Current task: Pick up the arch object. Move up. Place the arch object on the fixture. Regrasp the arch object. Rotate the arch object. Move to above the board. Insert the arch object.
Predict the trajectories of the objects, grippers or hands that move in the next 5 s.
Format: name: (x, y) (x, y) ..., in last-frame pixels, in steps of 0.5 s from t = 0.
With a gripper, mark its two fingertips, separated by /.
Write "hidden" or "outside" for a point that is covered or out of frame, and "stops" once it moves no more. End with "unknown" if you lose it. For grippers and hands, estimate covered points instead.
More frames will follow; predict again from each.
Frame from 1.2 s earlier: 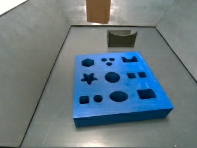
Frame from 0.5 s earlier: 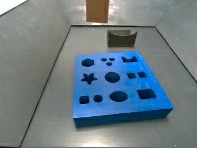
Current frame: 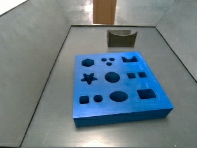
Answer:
brown arch block: (104, 12) (113, 12) (119, 13) (126, 15) (131, 16) (134, 18) (135, 21) (134, 23) (134, 27) (132, 32) (131, 31)
gripper: outside outside outside outside outside outside outside/(130, 3) (144, 10)/(130, 13) (142, 20)/(129, 23) (139, 27)/(125, 29) (138, 26)/(125, 28)

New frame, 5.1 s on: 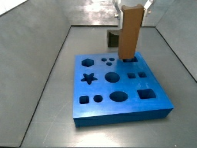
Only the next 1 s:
brown arch block: (131, 31) (136, 33) (134, 36)
gripper: (138, 26)/(124, 28) (144, 27)/(131, 29) (142, 30)/(129, 32)

